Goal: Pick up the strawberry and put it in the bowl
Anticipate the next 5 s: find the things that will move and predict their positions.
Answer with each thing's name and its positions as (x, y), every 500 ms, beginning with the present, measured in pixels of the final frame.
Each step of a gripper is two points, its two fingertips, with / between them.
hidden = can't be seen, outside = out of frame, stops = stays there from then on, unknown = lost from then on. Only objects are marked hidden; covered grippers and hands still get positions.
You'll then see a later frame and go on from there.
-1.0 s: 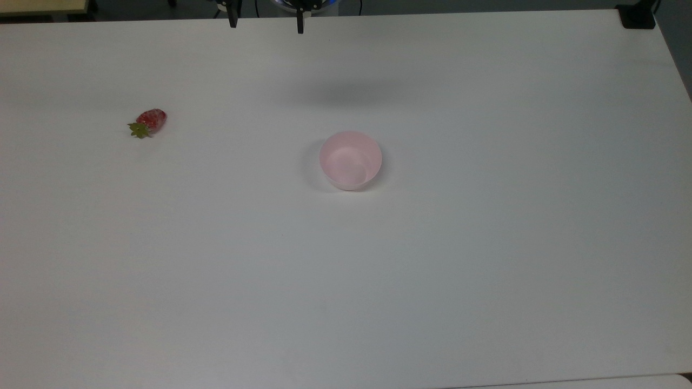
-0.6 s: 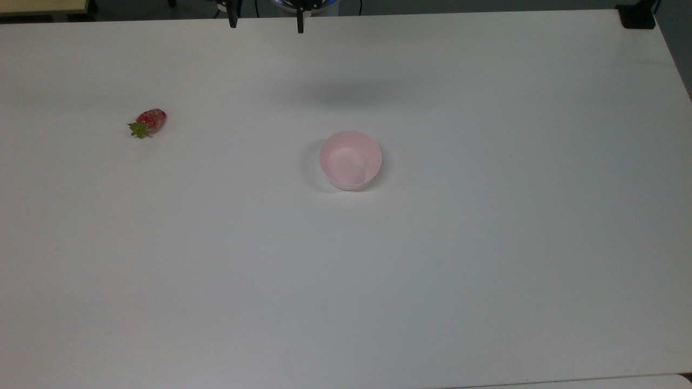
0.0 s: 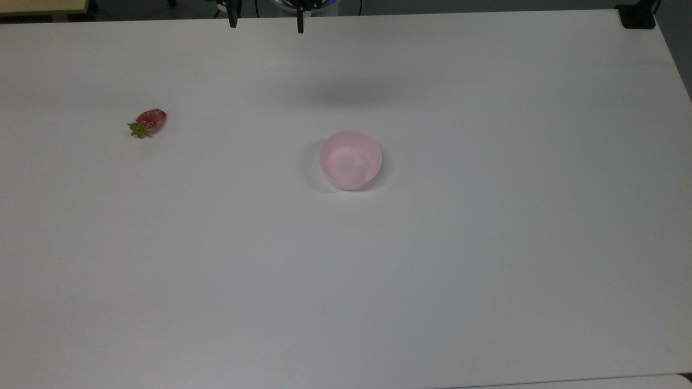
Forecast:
gripper: (237, 27)/(297, 31) (237, 27)/(297, 31) (237, 27)/(297, 31) (237, 27)/(297, 31) (236, 27)/(296, 31) (236, 27)/(296, 31) (236, 27)/(296, 31) (190, 21)/(250, 22) (116, 42)/(168, 52) (145, 122)/(185, 135) (123, 113)/(159, 128)

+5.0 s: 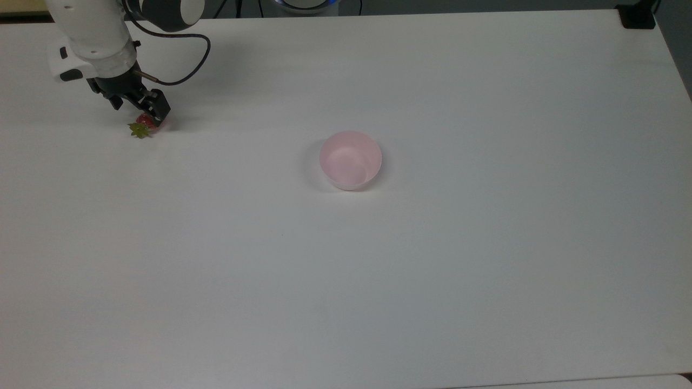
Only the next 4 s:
red strawberry: (149, 123) (149, 123) (153, 128) (224, 135) (315, 142) (343, 161) stops
gripper: (124, 113)/(160, 128) (136, 119)/(171, 136) (152, 133)/(168, 140) (211, 142)/(229, 147) (306, 147)/(327, 150) (331, 160)/(356, 165) (320, 147)/(367, 158) (260, 41)/(316, 56) (226, 8)/(286, 20)

